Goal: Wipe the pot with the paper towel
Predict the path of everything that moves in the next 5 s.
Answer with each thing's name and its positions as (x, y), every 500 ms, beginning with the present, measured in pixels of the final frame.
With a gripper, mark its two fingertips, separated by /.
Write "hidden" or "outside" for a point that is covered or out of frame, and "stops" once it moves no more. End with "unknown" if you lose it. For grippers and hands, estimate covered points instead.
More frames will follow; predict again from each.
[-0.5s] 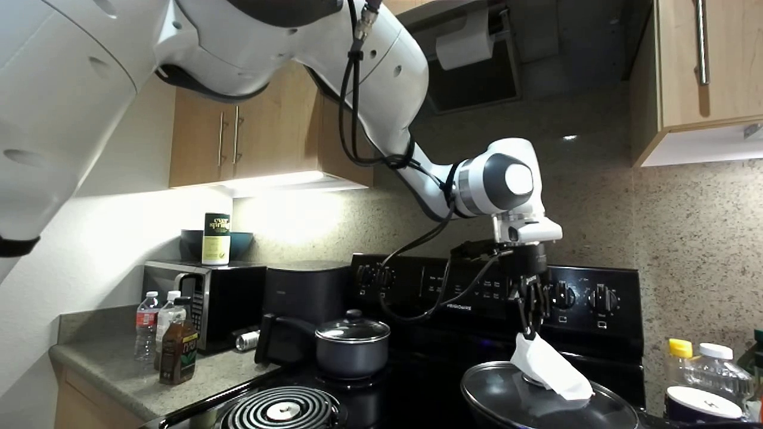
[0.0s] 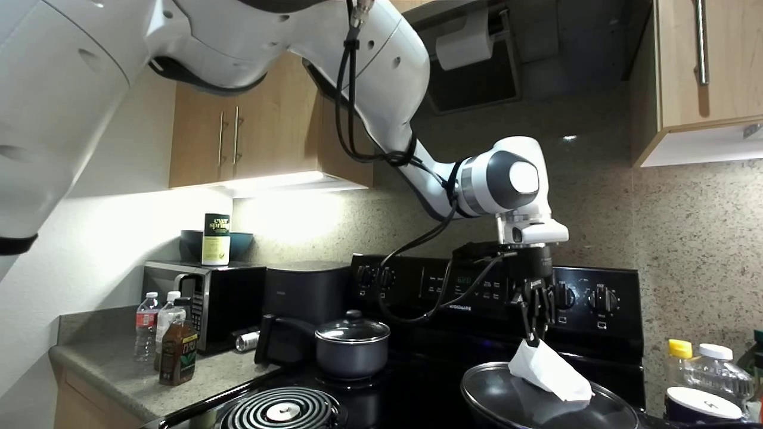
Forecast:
white paper towel: (550, 372) (545, 381) (540, 391) (534, 398) (495, 394) (455, 391) (416, 390) (377, 391) (388, 399) (398, 408) (407, 414)
gripper: (537, 352)/(539, 351) (515, 371)/(516, 370) (493, 411)/(494, 409) (498, 409)/(499, 407) (455, 391)/(456, 390) (430, 383)/(429, 383) (400, 373)/(399, 373) (375, 363)/(375, 363) (427, 402)/(426, 402) (432, 413)/(431, 412) (422, 402)/(422, 401)

